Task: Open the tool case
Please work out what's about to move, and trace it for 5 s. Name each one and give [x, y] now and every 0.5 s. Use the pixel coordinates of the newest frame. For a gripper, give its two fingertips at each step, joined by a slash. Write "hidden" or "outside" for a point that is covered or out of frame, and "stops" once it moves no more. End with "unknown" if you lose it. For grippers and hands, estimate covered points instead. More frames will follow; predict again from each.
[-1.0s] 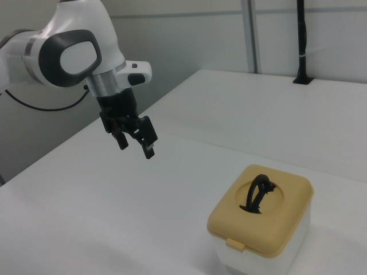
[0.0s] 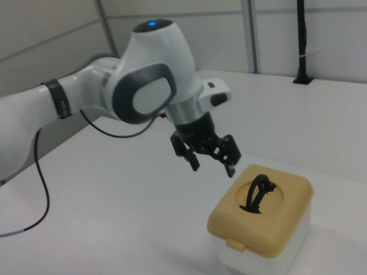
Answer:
tan lid with black handle: [260, 210] [260, 210] [260, 210] [260, 210] [257, 207] [231, 191] [205, 174] [186, 170] [179, 190] [172, 209] [173, 210]
gripper: [231, 174]/[198, 169] [264, 194]/[231, 185] [272, 201]/[243, 191] [267, 193]/[244, 186] [258, 192]/[255, 191] [259, 190]/[257, 189] [229, 161]/[226, 160] [174, 155]/[172, 155] [165, 181]/[164, 180] [170, 196]/[168, 195] [171, 198]/[169, 197]

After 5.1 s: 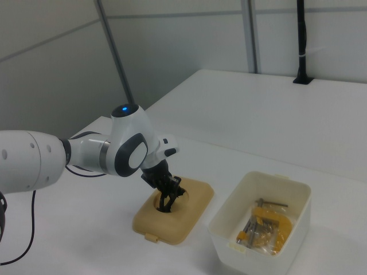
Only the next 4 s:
gripper: [173, 198]/[168, 197] [181, 181]/[163, 176] [180, 162]/[154, 156] [165, 158]/[138, 152] [158, 153]/[131, 147] [158, 155]/[132, 148] [166, 165]/[140, 158] stops

